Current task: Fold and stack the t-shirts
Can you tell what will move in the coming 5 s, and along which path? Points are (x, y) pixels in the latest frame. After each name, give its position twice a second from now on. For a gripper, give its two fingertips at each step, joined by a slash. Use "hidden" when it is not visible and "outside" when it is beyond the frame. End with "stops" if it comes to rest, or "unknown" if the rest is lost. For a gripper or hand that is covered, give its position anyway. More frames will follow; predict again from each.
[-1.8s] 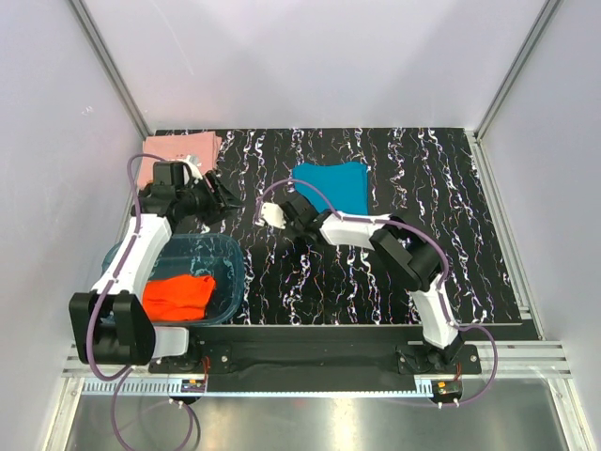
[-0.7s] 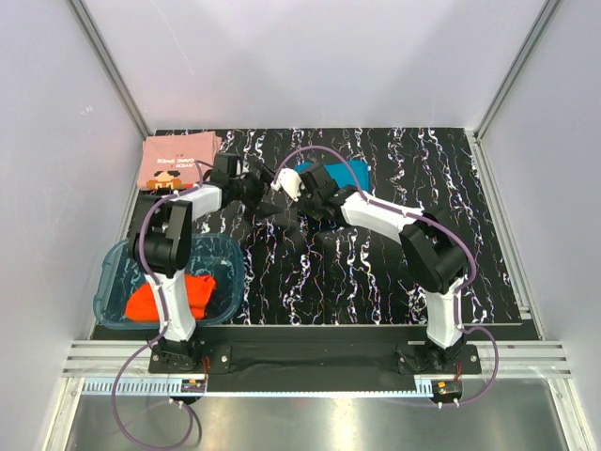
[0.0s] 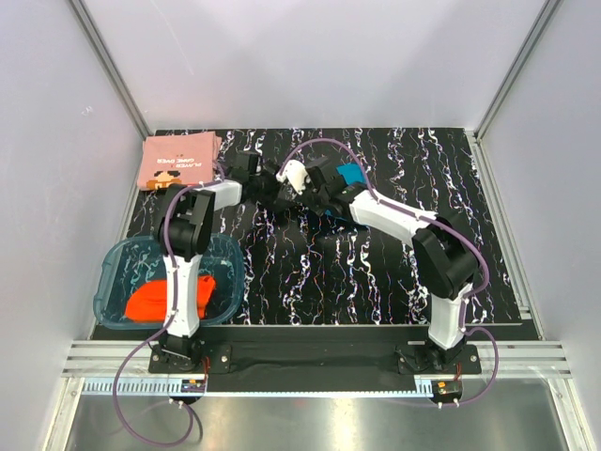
folded teal t-shirt: (332, 193) (331, 194) (331, 194) (329, 195) (321, 195) (287, 192) (237, 184) (207, 169) (199, 161) (195, 160) (192, 158)
robot's left gripper: (296, 203)/(303, 180) (301, 200)/(308, 177) (302, 194)/(308, 175) (302, 187)/(306, 177) (299, 178)/(299, 178) (269, 171)/(269, 171) (225, 156)/(225, 156) (203, 135)/(203, 135) (196, 125)/(196, 125) (188, 124)/(188, 124) (180, 124)/(180, 124)
robot's right gripper: (310, 200)/(310, 200) (312, 202)/(312, 202) (313, 200)/(313, 200) (312, 201)/(312, 201) (312, 209)/(328, 192) (342, 224)/(366, 208) (346, 234)/(369, 217) (345, 235)/(368, 219) (342, 238)/(365, 222) stops

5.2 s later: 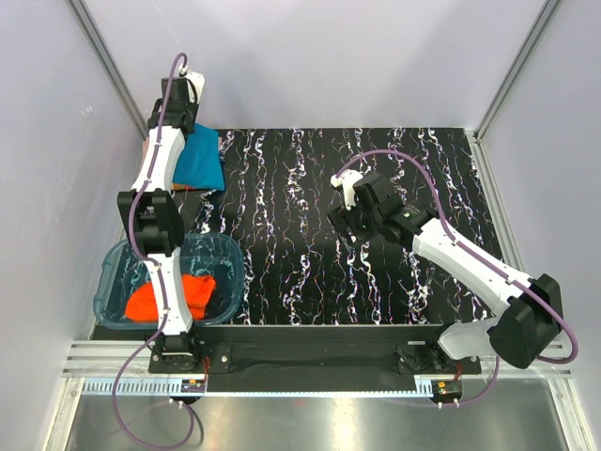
folded teal t-shirt: (191, 157) (187, 154) (186, 152) (186, 155) (186, 158) (183, 160) (180, 163) stops
robot's left gripper: (178, 123)/(179, 123) (179, 119)/(180, 119) (186, 113)/(186, 113) (184, 116)/(184, 116) (184, 121)/(184, 121) (178, 124)/(178, 124) (169, 132)/(176, 134) (153, 117)/(174, 120) (181, 140)/(202, 137) (253, 221)/(276, 213) (260, 256)/(267, 252)
robot's right gripper: (339, 238)/(361, 221) (339, 238)/(361, 222) (339, 238)/(361, 222) (338, 240)/(360, 223) (336, 239)/(357, 222) (333, 237)/(354, 221) (331, 238)/(352, 222) (332, 238)/(354, 223) (316, 232)/(344, 222) (338, 241)/(366, 242) (373, 263)/(387, 275)

